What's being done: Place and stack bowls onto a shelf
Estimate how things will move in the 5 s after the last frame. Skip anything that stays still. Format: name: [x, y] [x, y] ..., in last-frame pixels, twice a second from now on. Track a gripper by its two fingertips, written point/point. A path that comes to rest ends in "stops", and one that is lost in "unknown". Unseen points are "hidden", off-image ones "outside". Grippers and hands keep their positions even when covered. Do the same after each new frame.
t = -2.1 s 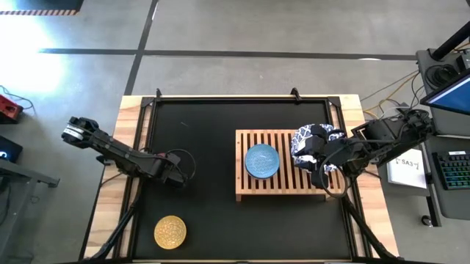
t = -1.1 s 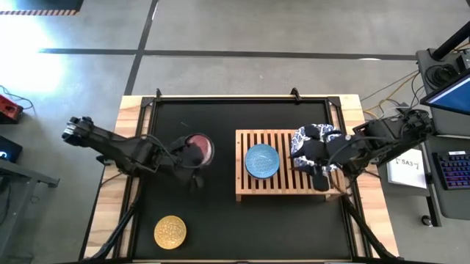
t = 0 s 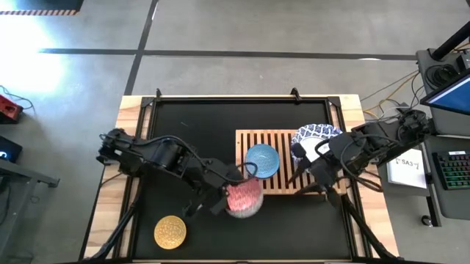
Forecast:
red patterned bowl: [244, 198] [252, 215] [257, 225] [258, 223] [261, 222] [262, 222] [263, 220] [265, 216] [265, 211] [266, 208] [267, 205]
left gripper: [230, 194]/[227, 197] [237, 211]/[234, 213] [242, 221]/[238, 224] [243, 220]/[239, 223] [245, 220]/[242, 222] [247, 220]/[243, 222] [248, 217]/[244, 219] [250, 211]/[246, 213] [253, 205]/[248, 207] [254, 201]/[250, 204] [256, 198]/[251, 201]
right gripper: [288, 183]/[294, 194] [283, 192]/[289, 208] [280, 204]/[287, 222] [279, 213]/[289, 230] [277, 217]/[286, 228] [275, 221]/[283, 228] [278, 222]/[282, 226] [280, 219]/[283, 222] [280, 215]/[284, 218] [281, 213]/[284, 216] [282, 211]/[285, 214]

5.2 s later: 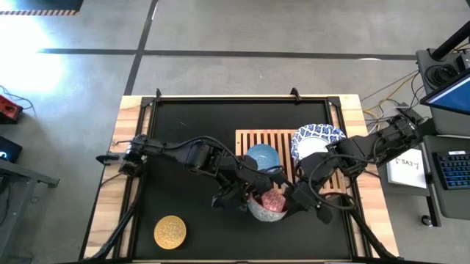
red patterned bowl: [267, 203] [267, 197] [267, 189] [269, 176] [268, 165] [267, 161] [264, 159] [262, 158] stops
left gripper: [256, 197]/[252, 199] [257, 192]/[253, 195] [258, 185]/[254, 188] [260, 171]/[256, 175] [260, 161]/[256, 165] [258, 157]/[253, 161] [257, 154]/[251, 160] [257, 151]/[250, 161] [253, 148]/[247, 161] [242, 147]/[244, 162] [232, 150]/[239, 165]
right gripper: [283, 210]/[286, 213] [279, 205]/[282, 208] [277, 198]/[279, 201] [277, 186]/[280, 189] [273, 176]/[276, 179] [270, 172]/[273, 175] [269, 170]/[272, 173] [268, 168]/[270, 172] stops

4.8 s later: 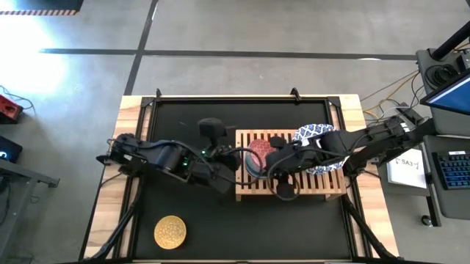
left gripper: [236, 146]/[242, 162] [228, 155]/[236, 169] [226, 158]/[234, 173] [214, 192]/[211, 205] [202, 219]/[187, 230] [185, 219]/[170, 224] [177, 220]/[161, 223] [174, 225]/[159, 228] [172, 230]/[157, 234] [166, 235]/[159, 238] [164, 239]/[161, 242]
right gripper: [265, 166]/[267, 170] [266, 167]/[268, 171] [260, 165]/[265, 175] [267, 173]/[272, 185] [274, 183]/[280, 194] [278, 186]/[286, 196] [283, 178]/[289, 188] [282, 175]/[287, 186] [281, 172]/[284, 184] stops

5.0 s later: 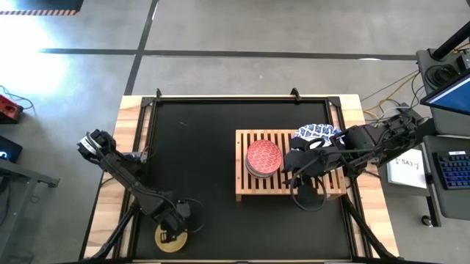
yellow patterned bowl: [171, 235] [190, 219] [209, 202] [226, 186] [239, 175] [251, 164] [261, 155] stops
left gripper: [164, 239]/[161, 242] [182, 222]/[179, 226] [200, 206]/[196, 210] [216, 190]/[213, 195] [228, 177]/[225, 181] [241, 165]/[237, 168] [251, 154]/[246, 157] [250, 148]/[241, 156] [240, 148]/[232, 162] [224, 145]/[217, 161] [207, 137]/[205, 151]
right gripper: [281, 172]/[283, 183] [283, 171]/[285, 183] [285, 170]/[286, 182] [287, 169]/[288, 181] [289, 168]/[291, 180] [292, 167]/[294, 180] [294, 166]/[297, 179] [295, 166]/[298, 178] [301, 159]/[305, 171] [307, 151]/[310, 162] [317, 144]/[320, 154]

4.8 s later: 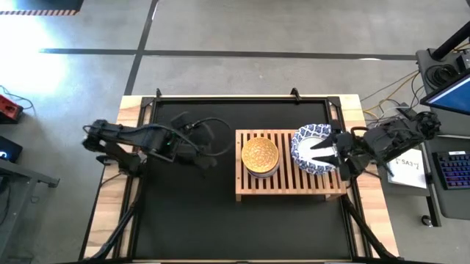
left gripper: [214, 140]/[208, 155] [204, 136]/[204, 148] [203, 141]/[204, 148] [199, 143]/[201, 149] [193, 141]/[195, 146] [193, 141]/[195, 146] [193, 141]/[195, 146] [193, 141]/[195, 146] [193, 140]/[195, 145] [187, 136]/[190, 140] [176, 127]/[178, 131]
right gripper: [310, 148]/[311, 158] [320, 139]/[322, 150] [318, 132]/[322, 144] [322, 121]/[326, 140] [334, 105]/[332, 141] [335, 105]/[329, 135] [335, 105]/[325, 130] [336, 105]/[324, 127] stops

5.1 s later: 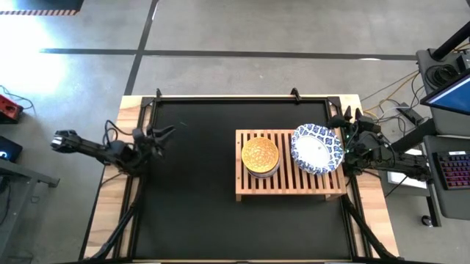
left gripper: [173, 125]/[175, 129] [162, 120]/[164, 122] [159, 118]/[161, 120] stops

